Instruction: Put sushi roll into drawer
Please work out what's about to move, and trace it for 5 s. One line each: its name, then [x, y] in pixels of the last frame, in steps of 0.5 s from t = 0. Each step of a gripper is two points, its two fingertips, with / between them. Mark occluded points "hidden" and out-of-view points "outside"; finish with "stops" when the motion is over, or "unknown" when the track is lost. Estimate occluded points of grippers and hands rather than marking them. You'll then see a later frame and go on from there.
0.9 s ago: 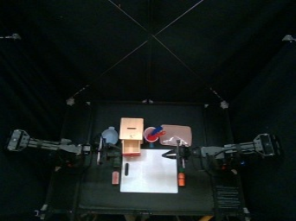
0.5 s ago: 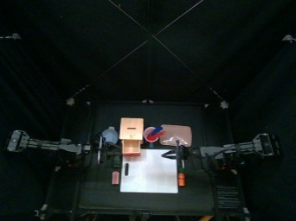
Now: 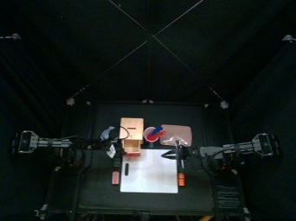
dark green sushi roll: [117, 163] [117, 163] [117, 163] [117, 163] [117, 163] [117, 163] [115, 160] [115, 147] [124, 142] [131, 142] [133, 144]
robot's left gripper: [124, 146]/[126, 152] [116, 151]/[121, 156] [112, 148]/[119, 152] [113, 154]/[121, 158] [115, 155]/[123, 159] [115, 155]/[122, 159] [115, 154]/[122, 158] [110, 145]/[116, 150] [121, 139]/[125, 147] [129, 138]/[131, 147] [133, 140]/[134, 149]

